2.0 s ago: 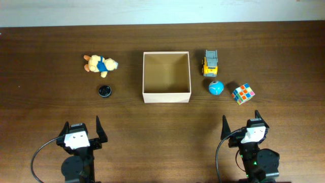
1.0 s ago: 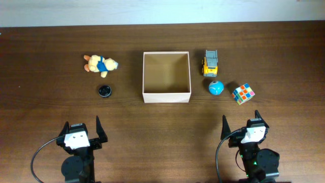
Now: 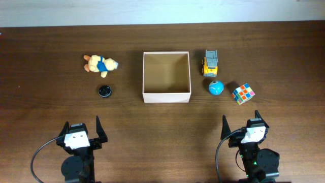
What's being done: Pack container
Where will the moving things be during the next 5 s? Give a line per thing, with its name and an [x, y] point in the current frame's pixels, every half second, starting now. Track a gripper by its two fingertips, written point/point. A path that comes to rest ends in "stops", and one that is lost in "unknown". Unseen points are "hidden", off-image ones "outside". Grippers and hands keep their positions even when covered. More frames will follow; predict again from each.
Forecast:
right gripper: [224, 115]/[256, 110] [224, 115]/[256, 110] [224, 115]/[256, 110] [224, 115]/[256, 110] [226, 107]/[259, 104] [228, 96]/[263, 95] [230, 86]/[266, 87] [245, 83]/[280, 85] [241, 88]/[274, 88] [240, 86]/[272, 82] [234, 92]/[261, 83]

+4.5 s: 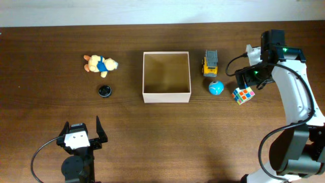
multicolored puzzle cube: [243, 94] [243, 94] [243, 94] [243, 94] [243, 94] [243, 94] [243, 94] [245, 91] [246, 72] [224, 55] [188, 48]
right gripper: [240, 86]/[272, 82] [234, 92]/[261, 83] [235, 95]/[261, 86] [234, 97]/[260, 88] [233, 102]/[258, 93] [236, 98]/[254, 91] [238, 97]/[251, 91] [239, 93]/[253, 89] [239, 74]/[254, 70] [217, 56]/[233, 53] [181, 49]/[196, 46]

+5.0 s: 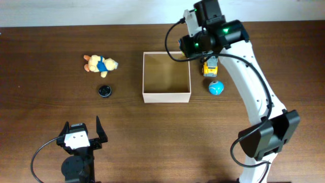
multicolored puzzle cube: [188, 48] hidden hidden hidden [178, 64] [179, 62] [179, 60] [179, 64] [179, 64] [180, 64] [181, 68]
right gripper: [181, 49]/[196, 46] [175, 53]/[189, 51] [170, 57]/[185, 55] [165, 61]/[180, 59] [170, 65]/[185, 64] [171, 63]/[186, 62] [171, 62]/[186, 60] [172, 65]/[186, 64] [172, 65]/[186, 64] [171, 65]/[187, 64] [167, 65]/[186, 63]

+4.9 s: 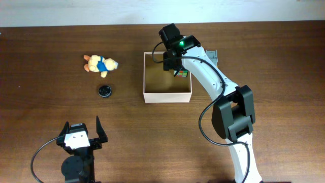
right gripper: [169, 65]/[188, 64] [157, 64]/[177, 60] [144, 63]/[166, 57] [177, 54]/[199, 51] [210, 45]/[232, 45] [203, 53]/[226, 53] [199, 55]/[222, 53] [200, 59]/[221, 57] [201, 62]/[220, 62] [204, 62]/[217, 62] [204, 62]/[217, 62]

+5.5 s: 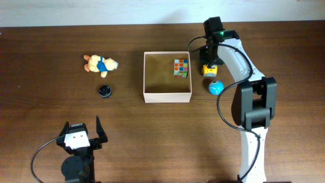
yellow and gray toy truck: [210, 64] [211, 63] [212, 54] [203, 45] [187, 44] [170, 55] [162, 62] [159, 66] [156, 68] [153, 71] [152, 72]
right gripper: [205, 63]/[217, 62] [205, 62]/[217, 62] [205, 52]/[218, 52] [196, 43]/[209, 42] [179, 43]/[193, 41] [162, 53]/[176, 51] [155, 60]/[168, 59] [152, 64]/[165, 63] [149, 66]/[162, 65] [146, 69]/[159, 68] [145, 70]/[158, 69]

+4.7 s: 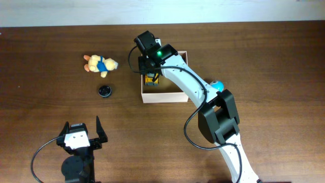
yellow and gray toy truck: [152, 72] [152, 72] [158, 72] [161, 71] stops
right gripper: [145, 70]/[158, 69] [145, 70]/[158, 69] [150, 70]/[164, 68] [153, 69]/[168, 67] [154, 68]/[169, 66] [154, 67]/[170, 66] [159, 65]/[174, 63] [162, 64]/[177, 63] [163, 65]/[176, 63] [162, 66]/[175, 64] [161, 68]/[172, 66]

